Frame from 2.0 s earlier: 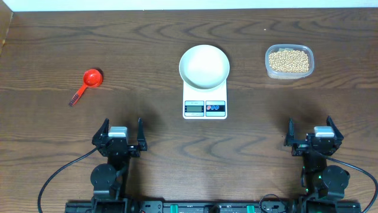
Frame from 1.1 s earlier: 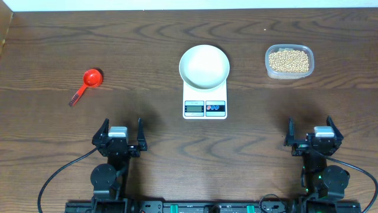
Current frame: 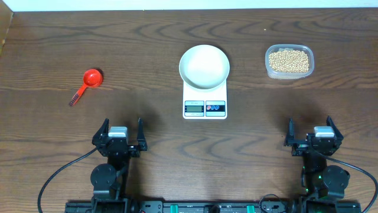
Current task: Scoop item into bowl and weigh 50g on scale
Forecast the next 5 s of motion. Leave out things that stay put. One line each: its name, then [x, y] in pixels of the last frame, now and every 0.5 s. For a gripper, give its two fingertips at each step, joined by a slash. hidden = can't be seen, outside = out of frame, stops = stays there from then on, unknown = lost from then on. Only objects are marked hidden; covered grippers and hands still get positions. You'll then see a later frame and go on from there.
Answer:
robot's left gripper: [109, 119]/[140, 120] [109, 119]/[140, 120] [109, 119]/[140, 120] [109, 119]/[140, 120] [109, 119]/[140, 120] [109, 118]/[140, 120] [105, 106]/[137, 109] [97, 67]/[128, 71] [83, 59]/[110, 64] [82, 60]/[109, 65] [83, 62]/[109, 67]

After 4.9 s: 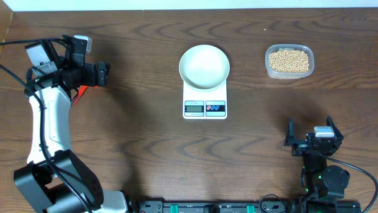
red measuring scoop: [87, 84] [87, 84] [87, 84] [87, 84] [88, 84] [91, 83] [106, 68] [130, 43] [155, 23] [184, 21] [182, 17]
robot's left gripper: [82, 61]/[109, 67] [70, 55]/[98, 59] [59, 64]/[82, 65] [75, 73]/[90, 74] [81, 73]/[92, 74] [87, 74]/[96, 75] [90, 72]/[91, 72] [87, 44]/[87, 43] [154, 25]/[154, 24] [177, 25]/[178, 24] [174, 21]/[174, 20]
robot's right gripper: [291, 119]/[326, 118] [291, 119]/[326, 118] [291, 119]/[326, 118] [291, 119]/[326, 118] [291, 119]/[326, 118] [291, 119]/[326, 118] [291, 119]/[326, 118] [291, 119]/[326, 118] [291, 119]/[326, 118] [291, 118]/[326, 117] [285, 116]/[321, 110]

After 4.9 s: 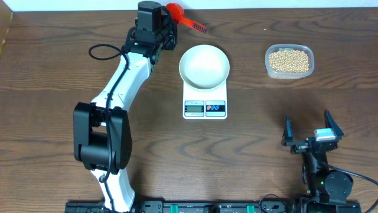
red measuring scoop: [182, 17] [182, 17] [181, 18] [179, 23] [179, 27] [184, 28] [187, 30] [189, 31] [189, 31] [189, 31] [193, 31]
robot's left gripper: [174, 21]/[174, 20] [173, 21]/[173, 20] [171, 21]/[171, 20] [168, 23]/[168, 22] [168, 37]/[168, 36] [176, 32]/[176, 31] [180, 35]/[180, 34] [182, 36]/[182, 35] [183, 36]/[183, 35] [184, 36]/[183, 35] [185, 48]/[184, 24]
robot's right gripper: [287, 116]/[323, 112] [282, 97]/[317, 86] [258, 45]/[281, 31] [212, 31]/[229, 17] [200, 34]/[212, 25] [202, 29]/[212, 27] [196, 35]/[205, 34] [196, 35]/[201, 34] [194, 36]/[198, 36] [194, 36]/[195, 36] [195, 36]/[195, 36]

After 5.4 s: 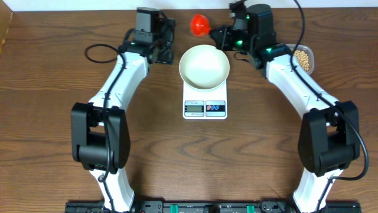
red measuring scoop: [207, 28] [230, 25] [258, 35] [270, 45] [265, 47] [265, 47] [266, 47] [268, 37] [273, 44] [274, 44] [276, 45]
robot's left gripper: [170, 49]/[172, 23] [135, 22]/[152, 10] [133, 21]/[153, 17] [141, 30]/[159, 29] [169, 44]/[184, 47] [189, 64]/[192, 65] [198, 75]/[199, 76] [141, 31]/[142, 31] [140, 47]/[142, 47] [185, 85]/[186, 85] [206, 99]/[207, 100]
robot's right gripper: [212, 33]/[212, 33] [234, 30]/[234, 30] [263, 33]/[263, 33] [273, 48]/[273, 48] [267, 50]/[267, 50] [268, 50]/[268, 50] [269, 49]/[269, 49] [270, 40]/[270, 40] [275, 47]/[275, 47] [275, 47]/[275, 47] [280, 48]/[280, 48]

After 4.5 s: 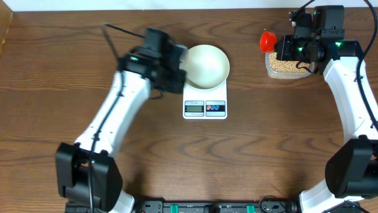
red measuring scoop: [274, 44] [276, 45] [278, 46] [279, 46] [280, 46] [281, 46] [281, 46] [281, 45] [281, 41] [282, 36] [282, 36]
robot's left gripper: [185, 85]/[186, 85] [206, 99]/[207, 100] [207, 102]/[208, 103] [211, 102]/[211, 102] [210, 105]/[211, 105] [211, 105]/[211, 106] [210, 105]/[211, 106] [208, 90]/[209, 91] [195, 110]/[195, 111] [189, 107]/[190, 107] [187, 107]/[188, 108]
robot's right gripper: [275, 47]/[275, 47] [280, 48]/[280, 48] [280, 48]/[280, 48] [280, 48]/[280, 48] [281, 48]/[281, 48] [281, 48]/[281, 48] [281, 48]/[281, 48] [281, 50]/[281, 50] [282, 42]/[282, 42] [283, 38]/[283, 38] [283, 38]/[283, 38]

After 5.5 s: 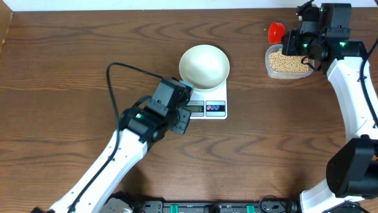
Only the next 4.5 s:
red measuring scoop: [282, 37] [282, 36] [291, 28] [306, 24] [302, 39] [301, 49] [299, 54] [291, 59] [291, 60] [292, 62]
robot's left gripper: [181, 112]/[182, 113] [167, 107]/[193, 119] stops
robot's right gripper: [283, 39]/[283, 39] [283, 39]/[283, 39] [288, 34]/[288, 34] [314, 24]/[314, 24] [300, 44]/[300, 44] [301, 51]/[301, 51] [307, 57]/[307, 57] [287, 64]/[287, 64] [294, 64]/[294, 64] [290, 68]/[290, 68]

